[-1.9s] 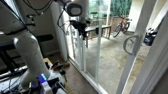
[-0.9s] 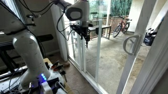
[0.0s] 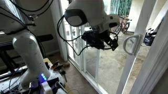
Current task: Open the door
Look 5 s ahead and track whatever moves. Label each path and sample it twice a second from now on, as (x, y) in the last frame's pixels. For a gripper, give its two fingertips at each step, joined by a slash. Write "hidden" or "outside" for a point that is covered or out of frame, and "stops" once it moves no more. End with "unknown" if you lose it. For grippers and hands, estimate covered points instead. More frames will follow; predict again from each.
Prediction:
gripper: (113, 50)/(103, 45) (118, 48)/(107, 43) (118, 46)/(109, 40) (124, 43)/(114, 38) (128, 43)/(118, 38) (128, 43)/(117, 39) (128, 43)/(117, 39) (128, 43)/(117, 39) (131, 39)/(119, 36) (127, 48)/(116, 44) (134, 55)/(122, 50)

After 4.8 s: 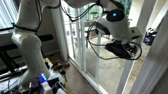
white-framed sliding glass door: (112, 43) (112, 43) (112, 43) (112, 43) (112, 43) (112, 43) (112, 43) (112, 43) (111, 43) (109, 43) (105, 43)
gripper: (131, 54)/(120, 49) (135, 56)/(123, 51) (133, 57)/(122, 53) (131, 60)/(119, 55) (131, 54)/(119, 51) (129, 49)/(118, 47) (128, 48)/(117, 45) (126, 46)/(115, 45) (126, 46)/(115, 45) (125, 46)/(115, 46) (119, 45)/(110, 45)

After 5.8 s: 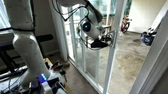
white-framed sliding glass door: (96, 42) (94, 42) (94, 42) (94, 42) (92, 42) (88, 41) (85, 40) (82, 39) (79, 37) (77, 37) (77, 36)
gripper: (108, 42)/(100, 43) (106, 42)/(98, 42) (106, 42)/(98, 42) (106, 41)/(98, 42) (104, 40)/(97, 42) (100, 40)/(93, 42) (95, 38)/(89, 41) (91, 37)/(86, 40) (86, 36)/(81, 39) (83, 33)/(78, 37) (81, 33)/(76, 36)

